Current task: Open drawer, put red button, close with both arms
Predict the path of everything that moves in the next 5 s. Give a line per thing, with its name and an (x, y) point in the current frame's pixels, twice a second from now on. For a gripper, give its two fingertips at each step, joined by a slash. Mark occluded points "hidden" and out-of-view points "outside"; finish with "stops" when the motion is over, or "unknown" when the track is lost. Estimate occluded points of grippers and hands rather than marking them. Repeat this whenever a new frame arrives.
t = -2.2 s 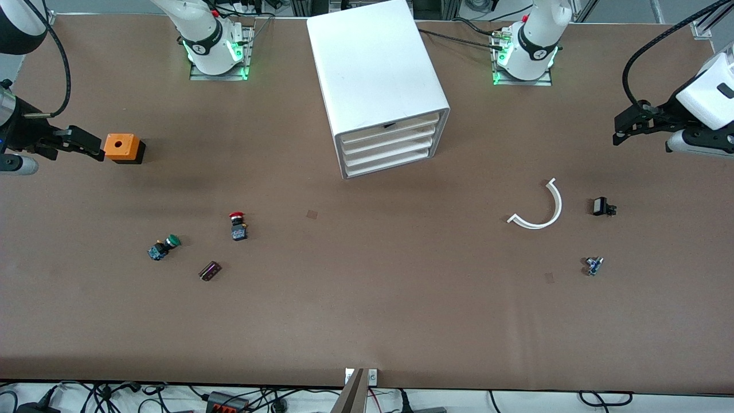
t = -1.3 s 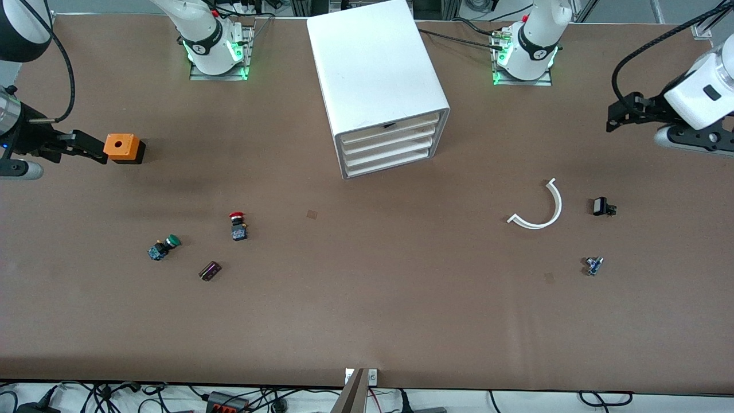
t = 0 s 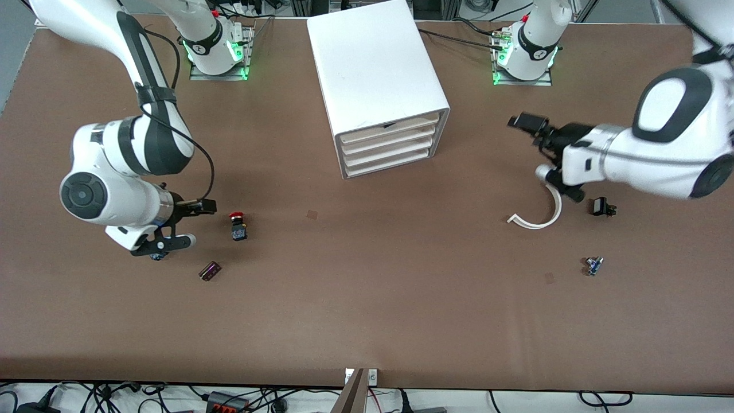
white cabinet drawer: (389, 125) (389, 125) (389, 125) (389, 125) (389, 125) (393, 142) (395, 151) (396, 156) stops
robot's left gripper: (509, 123)/(532, 141) (441, 163)/(459, 178) (406, 141)/(414, 159) (403, 137)/(405, 146) (403, 136)/(404, 139) (410, 153)/(410, 156) (419, 178)/(420, 185) (435, 166)/(441, 181) (478, 162)/(500, 173) (528, 185)/(562, 195) (533, 214)/(567, 222)
robot's right gripper: (176, 216)/(211, 211) (210, 228)/(242, 221) (217, 226)/(247, 219) (219, 225)/(248, 219) (223, 224)/(248, 219) (231, 225)/(242, 223) (227, 244)/(239, 241) (284, 232)/(297, 225) (345, 194)/(357, 187) (376, 169)/(388, 164) (383, 164)/(394, 159)

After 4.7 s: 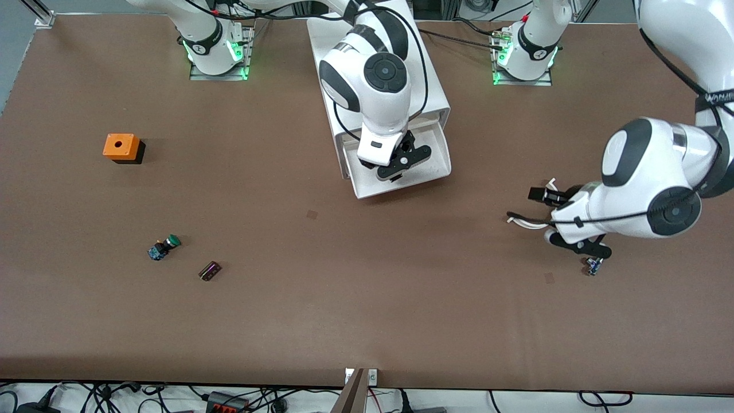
white cabinet drawer: (397, 158) (397, 158) (397, 158) (397, 158) (397, 158) (397, 158) (397, 158) (395, 149) (390, 129) stops
robot's left gripper: (533, 196)/(568, 206) (533, 215)/(567, 223) (532, 216)/(566, 223) (528, 216)/(563, 222) (516, 214)/(550, 218) (461, 221)/(494, 221) (410, 209)/(441, 205) (394, 182)/(424, 178) (385, 152)/(416, 147) (398, 163)/(429, 156) (458, 194)/(493, 191)
robot's right gripper: (379, 167)/(391, 161) (384, 161)/(395, 156) (382, 158)/(393, 153) (381, 161)/(399, 154) (362, 185)/(398, 177) (256, 217)/(297, 217) (171, 239)/(214, 239) (150, 244)/(193, 242) (102, 231)/(147, 232) (59, 209)/(104, 209) (39, 187)/(85, 188)

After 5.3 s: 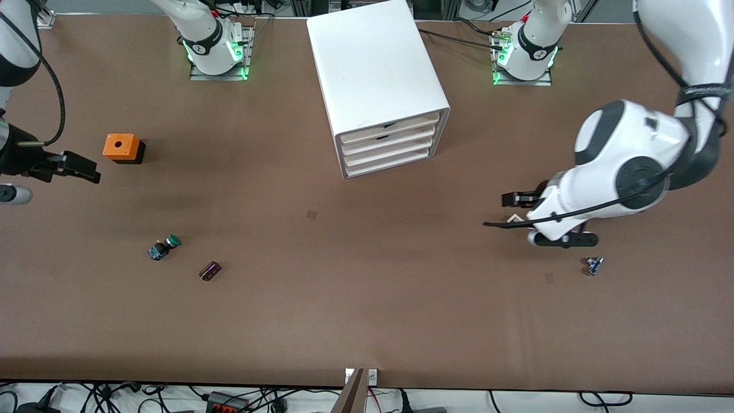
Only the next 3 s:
robot's left gripper: (504, 202)/(540, 202) (556, 179)/(598, 185) (592, 158)/(637, 163) (601, 143)/(647, 151) (605, 140)/(651, 149) stops
robot's right gripper: (52, 178)/(96, 179) (62, 154)/(105, 155) (61, 160)/(104, 161) stops

